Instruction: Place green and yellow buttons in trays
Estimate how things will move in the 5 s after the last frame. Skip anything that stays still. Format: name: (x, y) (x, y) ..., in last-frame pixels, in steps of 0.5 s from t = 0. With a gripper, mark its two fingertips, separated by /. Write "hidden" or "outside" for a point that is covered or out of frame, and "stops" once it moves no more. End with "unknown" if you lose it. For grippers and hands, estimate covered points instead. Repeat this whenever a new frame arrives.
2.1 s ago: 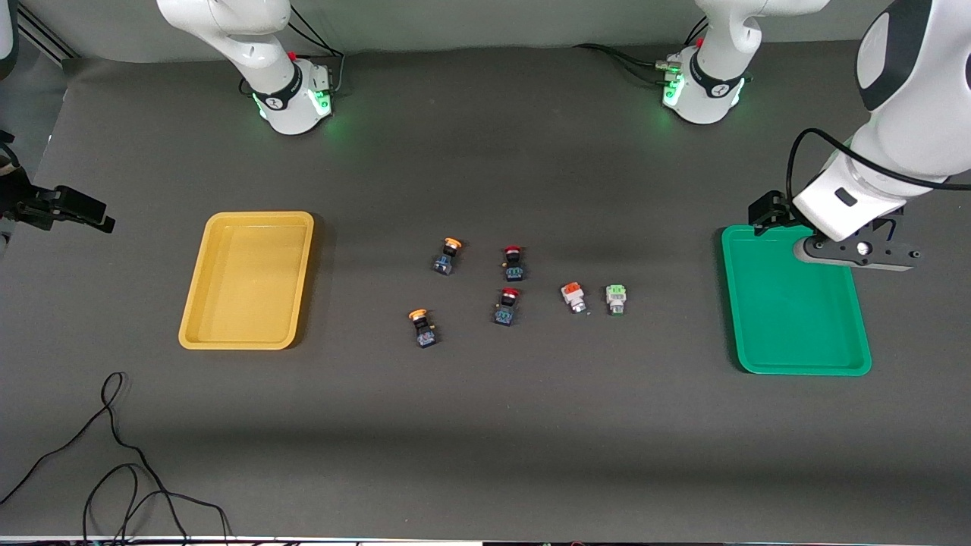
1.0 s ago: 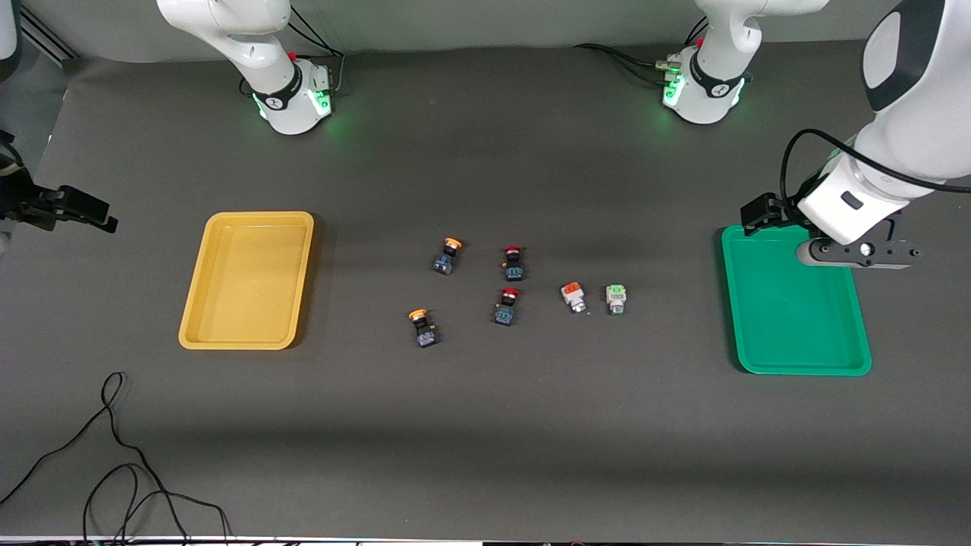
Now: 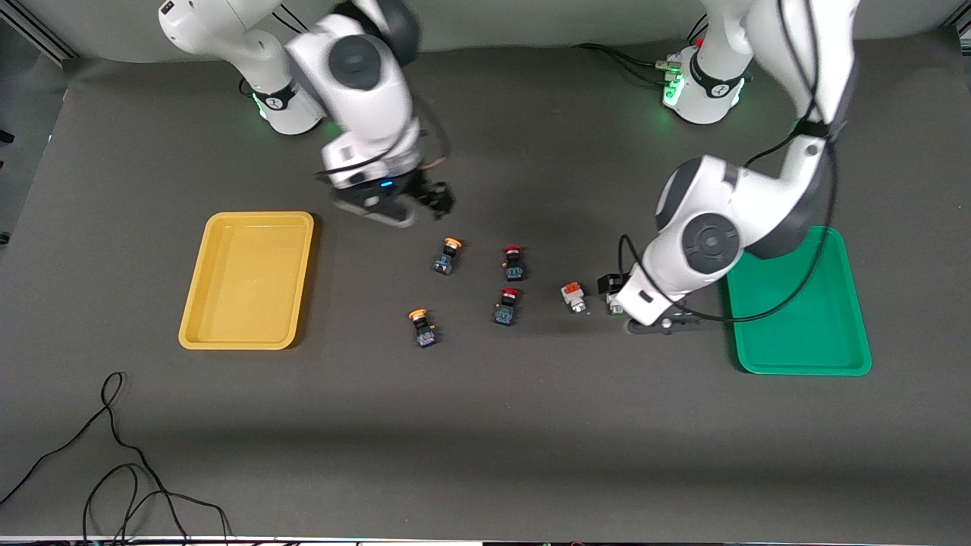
yellow-capped black button: (448, 255) (448, 255) (448, 255) (445, 255) (372, 257) (298, 258) (216, 261) (182, 270) (208, 281) (223, 291) (223, 291)
green and white button: (616, 299) hidden hidden hidden hidden hidden (840, 288) (847, 299) (823, 302) stops
robot's left gripper: (610, 290)/(655, 287) (596, 292)/(636, 289) (593, 293)/(631, 290) (600, 296)/(617, 295) (610, 286)/(628, 284) (697, 258)/(721, 254) (838, 273)/(863, 275) (835, 289)/(855, 292) (809, 296)/(826, 298) (808, 291)/(851, 295) (807, 258)/(860, 260)
robot's right gripper: (395, 200)/(438, 215) (418, 203)/(458, 219) (419, 243)/(452, 256) (429, 259)/(454, 268) (433, 261)/(446, 266) (357, 256)/(373, 259) (191, 271)/(208, 269) (177, 279)/(192, 277) (204, 287)/(217, 285) (202, 295)/(227, 291) (175, 310)/(216, 302)

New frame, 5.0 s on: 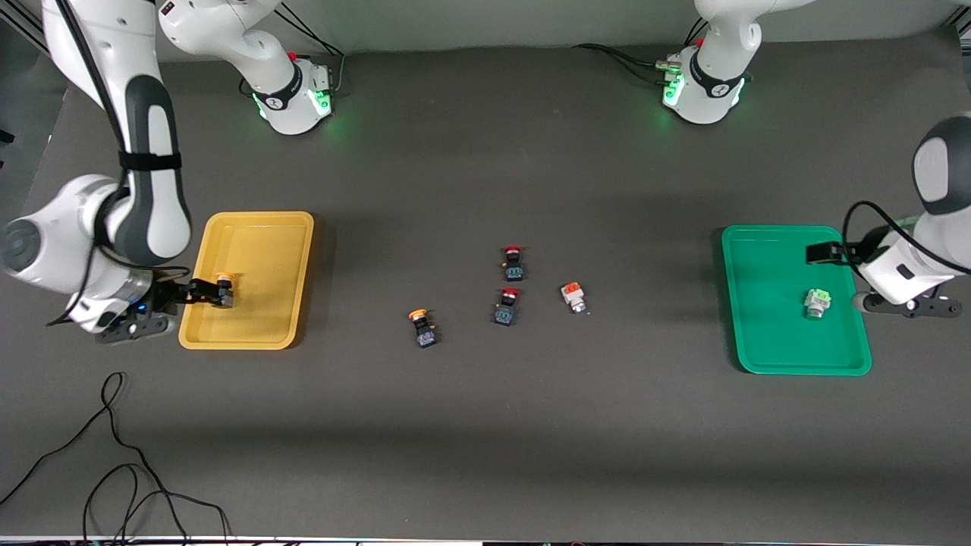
yellow-capped black button: (423, 328) (423, 328) hidden hidden hidden hidden hidden hidden (208, 268) (237, 274) (269, 281)
orange and white button: (573, 297) (573, 297) hidden hidden hidden hidden hidden hidden (824, 297) (769, 299) (763, 297)
robot's left gripper: (811, 260)/(863, 263) (686, 261)/(737, 251) (558, 287)/(599, 272) (554, 295)/(591, 282) (555, 294)/(584, 284) (561, 294)/(577, 289) (605, 265)/(624, 259) (754, 258)/(777, 256) (811, 285)/(832, 286) (757, 291)/(774, 292) (753, 289)/(792, 293)
robot's right gripper: (178, 309)/(218, 301) (215, 315)/(263, 309) (352, 322)/(398, 307) (391, 335)/(433, 325) (409, 333)/(446, 326) (419, 334)/(436, 331) (388, 318)/(407, 316) (260, 288)/(282, 289) (200, 274)/(218, 276) (232, 274)/(248, 276) (258, 282)/(275, 283)

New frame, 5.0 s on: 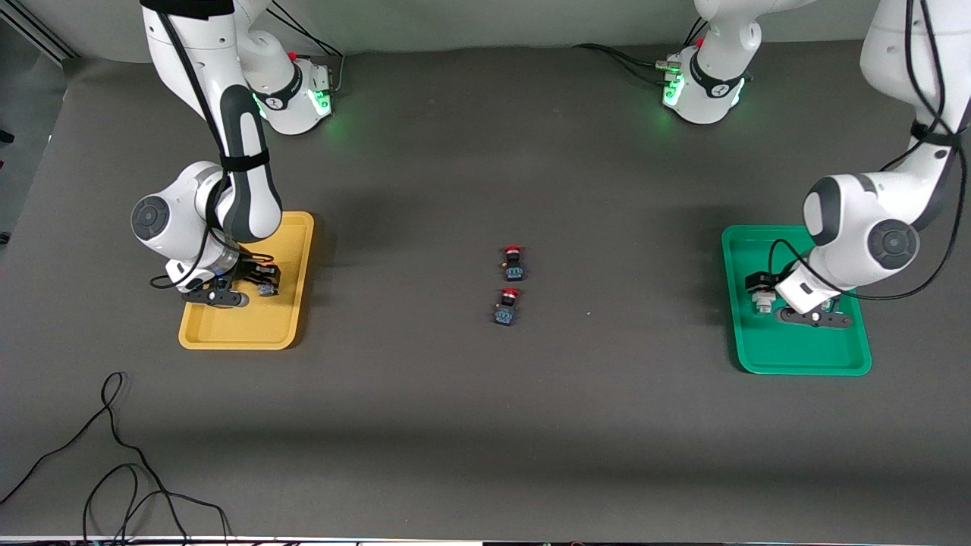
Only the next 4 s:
robot's left gripper: (751, 290)/(789, 293) (803, 249)/(856, 253) (846, 222)/(912, 228) (830, 231)/(897, 241) (812, 223)/(878, 231) (802, 220)/(866, 225) stops
robot's right gripper: (259, 281)/(275, 282) (246, 286)/(283, 288) (209, 279)/(254, 279) (161, 263)/(213, 262) (128, 256)/(181, 256) (103, 235)/(155, 236) (72, 220)/(124, 223) (61, 218)/(115, 222) (64, 219)/(118, 222)

